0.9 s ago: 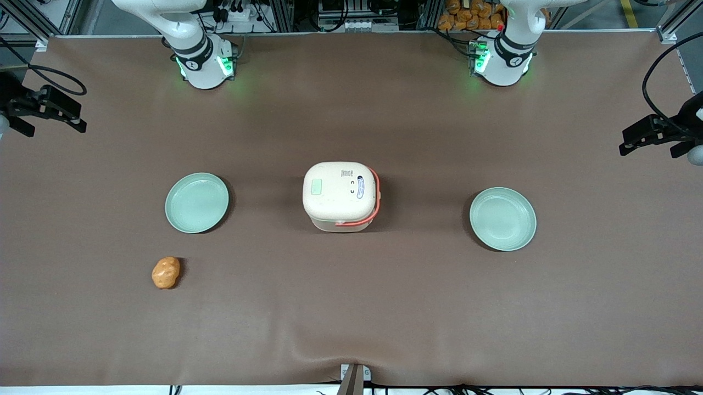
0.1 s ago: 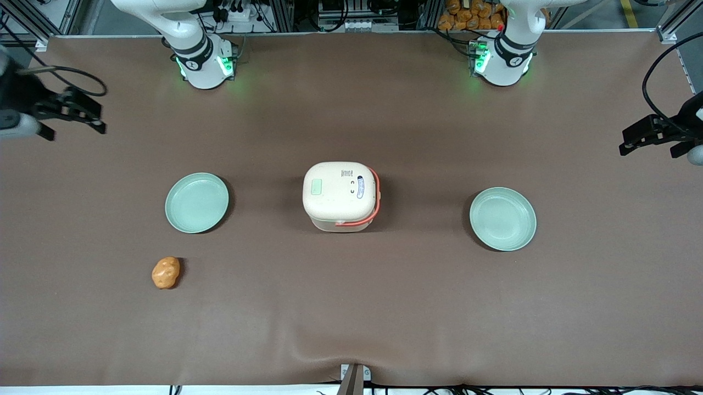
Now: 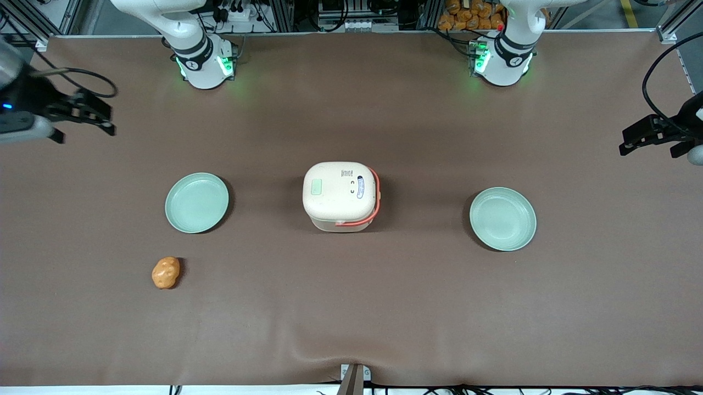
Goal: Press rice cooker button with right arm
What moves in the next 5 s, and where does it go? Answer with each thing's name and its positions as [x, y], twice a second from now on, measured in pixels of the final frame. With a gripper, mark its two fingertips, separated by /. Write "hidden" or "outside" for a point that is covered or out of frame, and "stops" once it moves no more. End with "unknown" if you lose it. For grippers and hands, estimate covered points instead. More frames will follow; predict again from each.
gripper: [69, 140]/[116, 133] [166, 155]/[209, 150] [227, 170]/[260, 167] [251, 180]/[276, 179] [275, 179]/[291, 179] [293, 182]/[294, 182] [308, 187]/[308, 187] [315, 190]/[316, 190] stops

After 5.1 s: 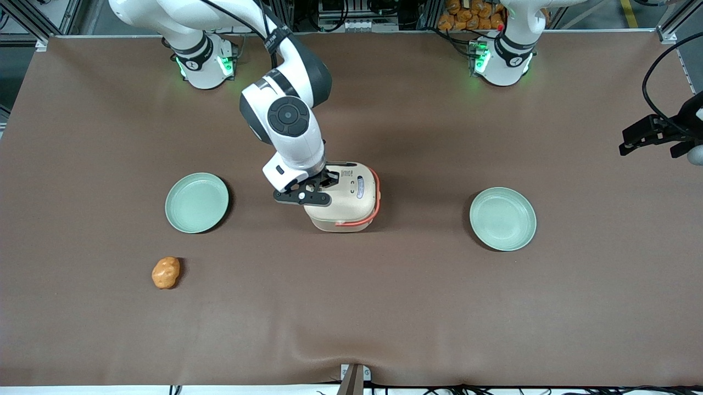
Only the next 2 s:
gripper: [317, 188]/[318, 188] [304, 167]/[305, 167] [207, 119]/[234, 120] [80, 102]/[129, 101] [21, 108]/[68, 108]

